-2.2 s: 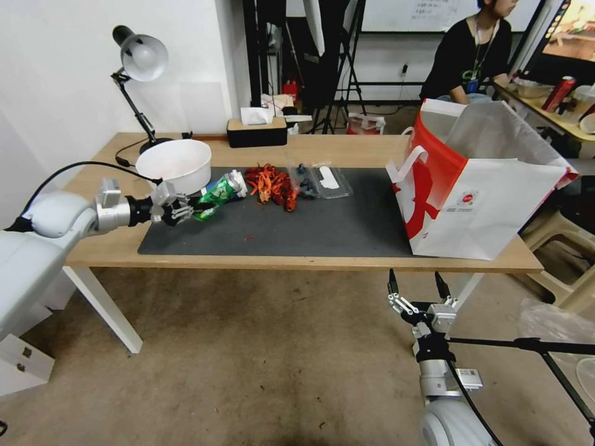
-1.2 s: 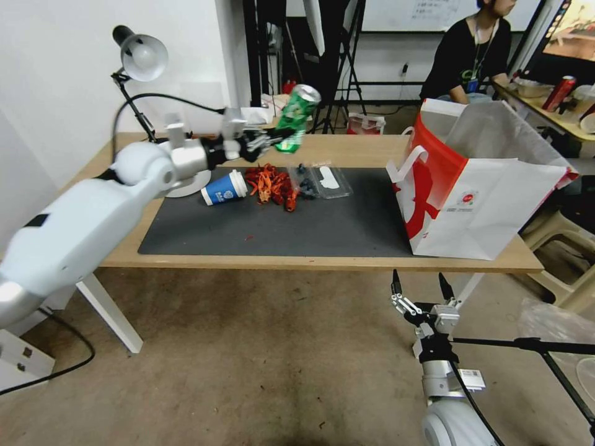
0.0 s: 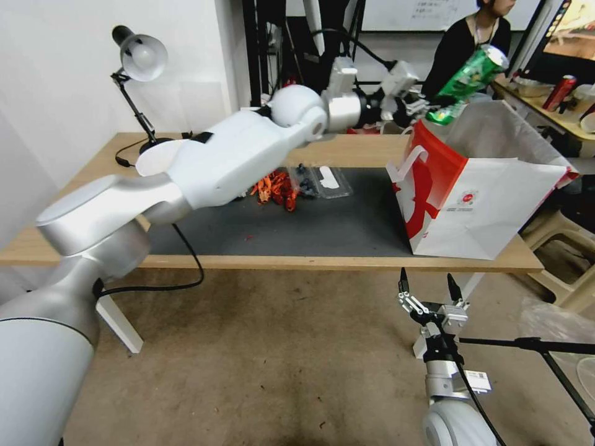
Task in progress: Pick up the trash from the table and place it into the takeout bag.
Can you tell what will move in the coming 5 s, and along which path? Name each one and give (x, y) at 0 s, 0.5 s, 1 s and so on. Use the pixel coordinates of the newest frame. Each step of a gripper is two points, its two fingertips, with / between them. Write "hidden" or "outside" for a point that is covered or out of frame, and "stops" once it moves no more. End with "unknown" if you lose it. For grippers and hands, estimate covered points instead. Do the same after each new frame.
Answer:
robot's left gripper: (456, 101)/(456, 101) (490, 123)/(490, 123) (481, 114)/(494, 133) (418, 83)/(450, 110) (339, 97)/(372, 115) (276, 96)/(309, 107) (237, 137)/(269, 147) (205, 168)/(240, 176) (184, 198)/(221, 205) (173, 218)/(212, 223) (162, 252)/(203, 254)

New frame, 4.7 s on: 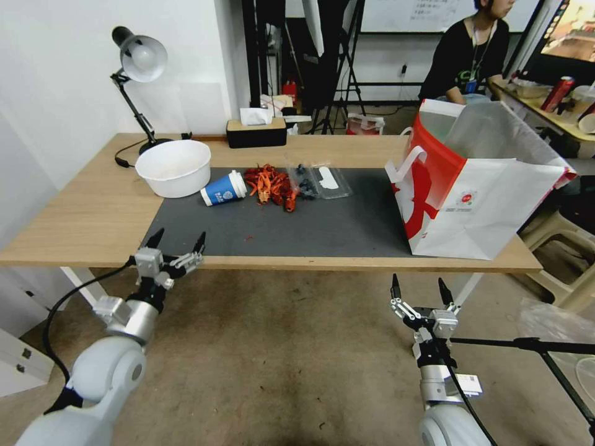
blue paper cup with white lid: (224, 189) (224, 189) (224, 189) (224, 189) (224, 189) (224, 189) (225, 188) (227, 188) (229, 185) (232, 179) (234, 174)
robot's left gripper: (164, 232)/(204, 235) (162, 256)/(203, 259) (173, 229)/(213, 235) (192, 213)/(228, 220) (191, 189)/(225, 196) (208, 181)/(239, 191) (211, 180)/(239, 193) (220, 181)/(245, 197) (220, 181)/(242, 200) (223, 181)/(236, 193) (229, 182)/(230, 183)

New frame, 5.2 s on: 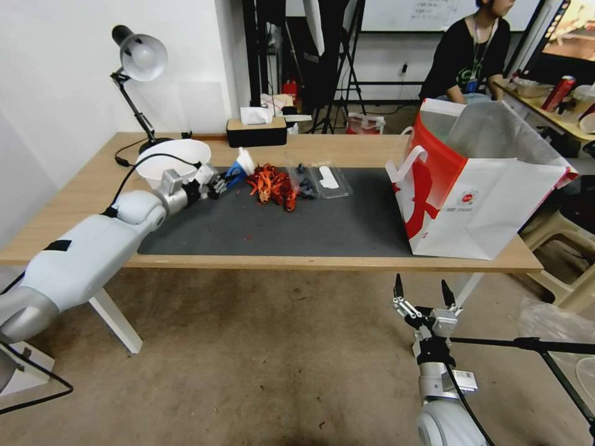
blue paper cup with white lid: (235, 172) (280, 139) (358, 104) (470, 91) (509, 106) hidden hidden hidden hidden hidden hidden
robot's left gripper: (237, 173)/(237, 174) (282, 144)/(282, 144) (359, 110)/(359, 111) (465, 98)/(465, 99) (501, 112)/(504, 115) (467, 85)/(488, 110) (369, 76)/(401, 100) (294, 102)/(325, 118) (232, 121)/(265, 132) (201, 162)/(235, 169) (170, 197)/(208, 201)

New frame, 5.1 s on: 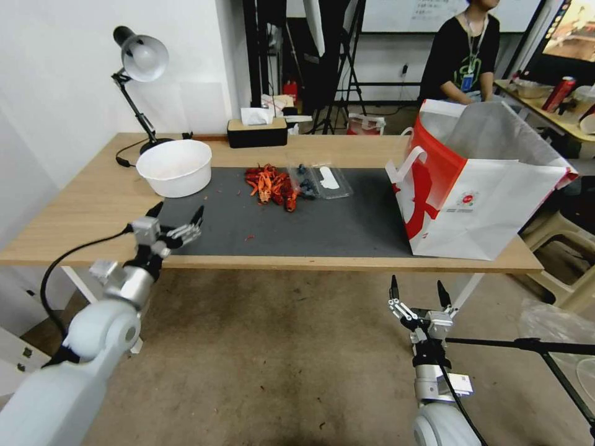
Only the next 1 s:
robot's left gripper: (164, 203)/(202, 208) (150, 241)/(192, 243) (152, 266)/(194, 267)

